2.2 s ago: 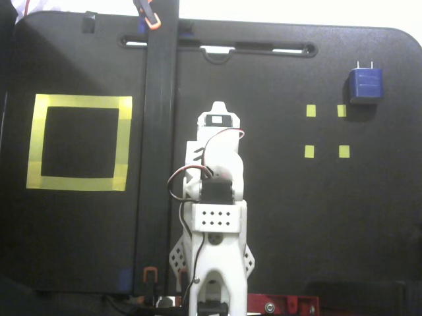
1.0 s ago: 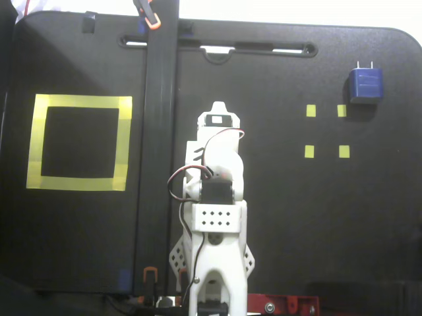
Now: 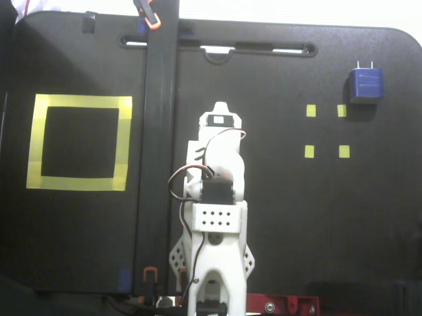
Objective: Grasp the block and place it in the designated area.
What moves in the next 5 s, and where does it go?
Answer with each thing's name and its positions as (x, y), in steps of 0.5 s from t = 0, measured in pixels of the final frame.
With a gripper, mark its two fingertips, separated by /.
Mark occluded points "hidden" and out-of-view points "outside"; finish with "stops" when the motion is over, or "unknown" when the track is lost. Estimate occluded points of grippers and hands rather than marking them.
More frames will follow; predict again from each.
gripper: (220, 106)/(220, 106) (223, 61)/(223, 61) (226, 42)/(226, 42) (277, 54)/(277, 54) (344, 92)/(344, 92) (353, 96)/(353, 96) (383, 53)/(383, 53) (406, 42)/(406, 42) (386, 64)/(386, 64) stops

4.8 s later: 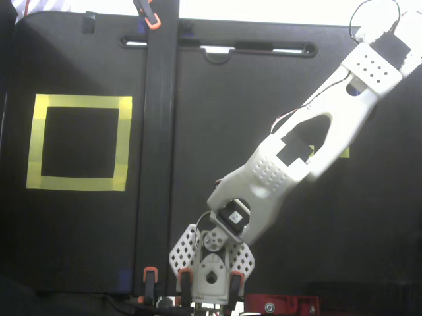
gripper: (388, 66)/(388, 66) (393, 67)/(393, 67) (390, 71)/(390, 71) (397, 59)/(397, 59) (388, 69)/(387, 69) (393, 72)/(336, 74) (395, 73)/(338, 75) (393, 82)/(339, 82) (389, 88)/(337, 88) (387, 90)/(335, 89) (386, 85)/(334, 84)

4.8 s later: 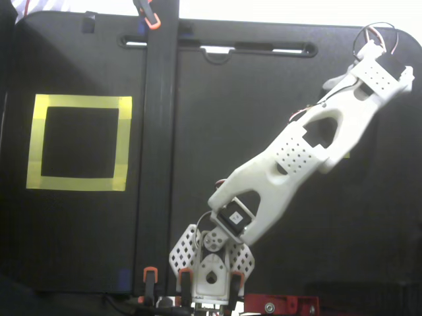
blue USB charger block: hidden hidden hidden hidden hidden hidden hidden (355, 79) (347, 81) (318, 89) (289, 97)
gripper: (386, 86)/(334, 85) (386, 86)/(334, 85) (387, 87)/(351, 86) (384, 90)/(354, 89) (381, 92)/(351, 91) (380, 91)/(350, 89) (374, 82)/(342, 78) (375, 74)/(341, 70) (372, 77)/(339, 73) (335, 80)/(301, 77) (300, 90)/(267, 87)

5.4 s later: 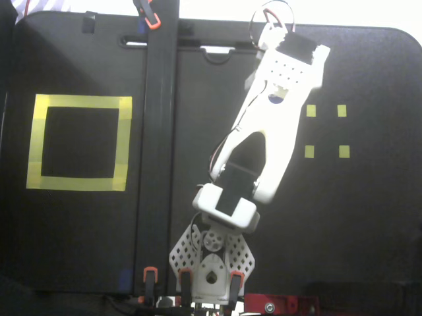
blue USB charger block: (275, 101) (227, 93) (157, 106) (97, 126) (92, 130) (92, 138) stops
gripper: (290, 93)/(257, 90) (235, 79)/(203, 75) (156, 94)/(122, 92) (120, 123)/(86, 122) (112, 128)/(81, 127) (110, 138)/(81, 136) (109, 138)/(79, 136) (110, 138)/(54, 136) (112, 129)/(53, 127) (115, 123)/(52, 119) (118, 122)/(103, 121)

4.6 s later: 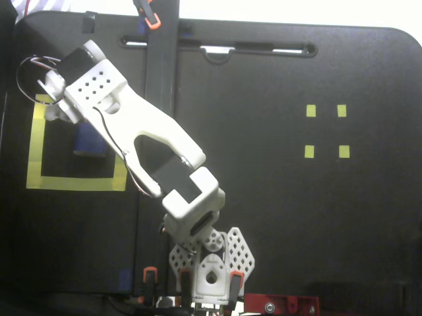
gripper: (116, 122)/(53, 118) (117, 121)/(112, 121) (114, 119)/(113, 119) (118, 121)/(118, 121) (143, 103)/(143, 103) (213, 84)/(213, 83) (237, 79)/(237, 79) (240, 64)/(240, 64) (232, 72)/(232, 72) (227, 83)/(227, 83) (225, 104)/(225, 104)

